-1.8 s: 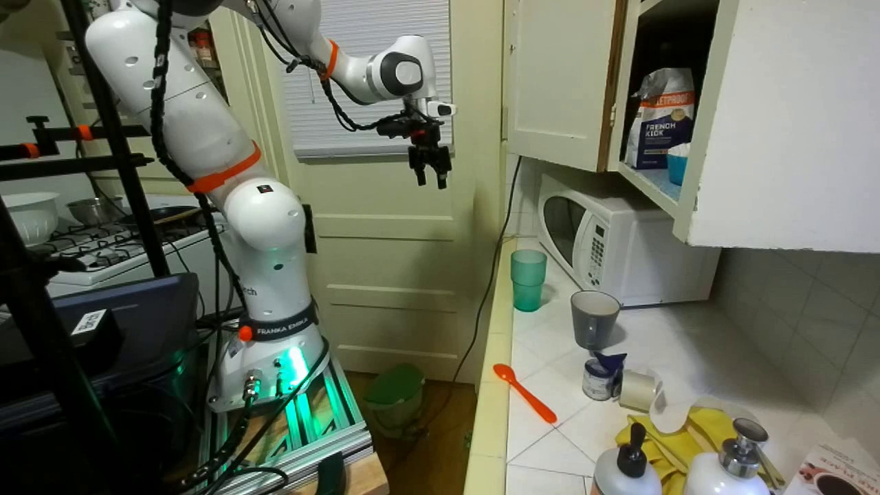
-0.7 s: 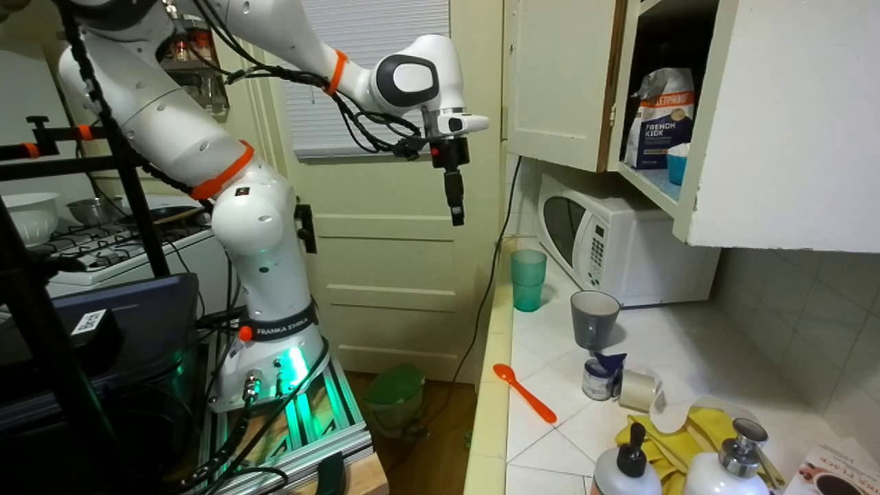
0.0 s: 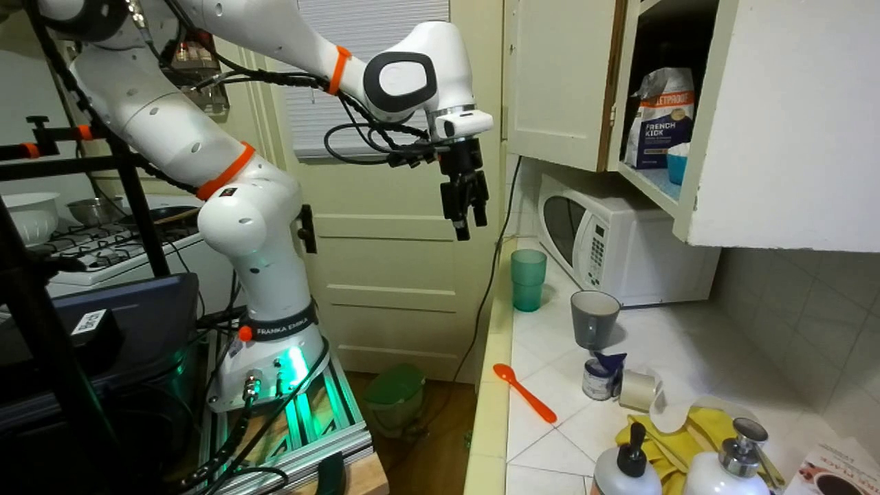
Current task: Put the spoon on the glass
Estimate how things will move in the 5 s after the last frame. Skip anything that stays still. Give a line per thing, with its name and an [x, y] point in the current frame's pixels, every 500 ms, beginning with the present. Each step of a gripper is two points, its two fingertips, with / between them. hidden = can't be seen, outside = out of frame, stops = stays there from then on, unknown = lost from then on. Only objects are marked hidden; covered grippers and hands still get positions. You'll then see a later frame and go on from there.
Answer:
gripper: [466, 240]/[482, 228] [463, 252]/[480, 240] [466, 285]/[490, 271] [501, 318]/[526, 293] [506, 334]/[531, 307] [494, 349]/[521, 322] [488, 365]/[514, 338] [494, 383]/[516, 353] [502, 398]/[521, 367] [512, 404]/[526, 381] [523, 401]/[527, 394]

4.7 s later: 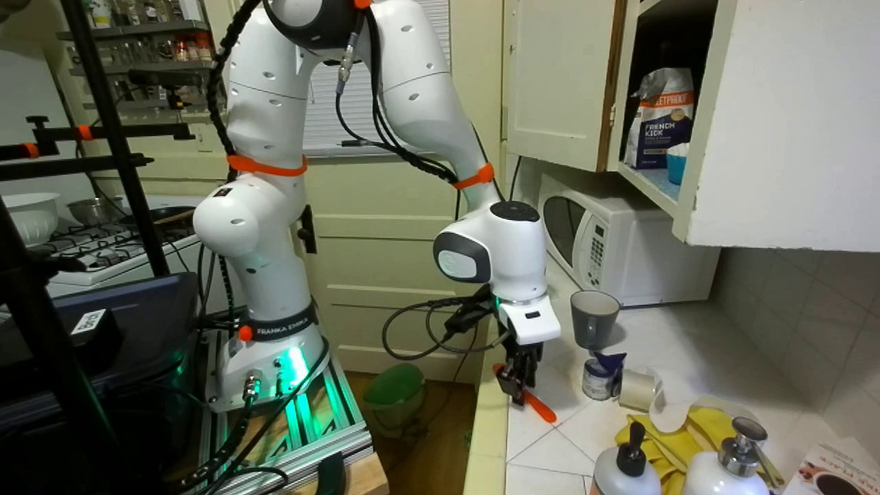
orange plastic spoon: [524, 392] [526, 394] [539, 382] [557, 359] [577, 333] [596, 306] stops
gripper: [518, 402]/[529, 385] [524, 400]/[528, 394] [538, 388]/[540, 381] [554, 365]/[557, 359] [578, 338]/[580, 332] [596, 312]/[598, 306] [600, 300]/[601, 295] stops

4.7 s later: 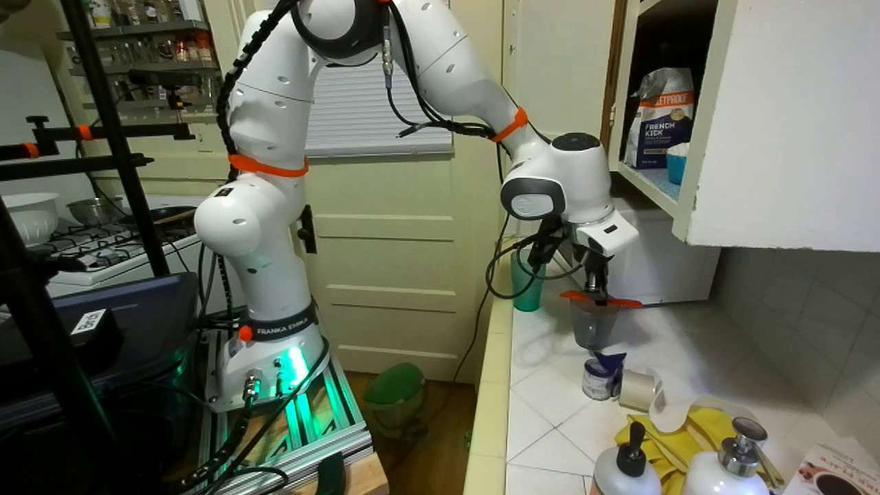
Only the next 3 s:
gripper: [601, 305]/[602, 299] [599, 306]/[600, 299] [597, 312]/[601, 289] [596, 311]/[600, 282] [595, 304]/[598, 275] [588, 300]/[589, 273] [579, 295]/[577, 270]

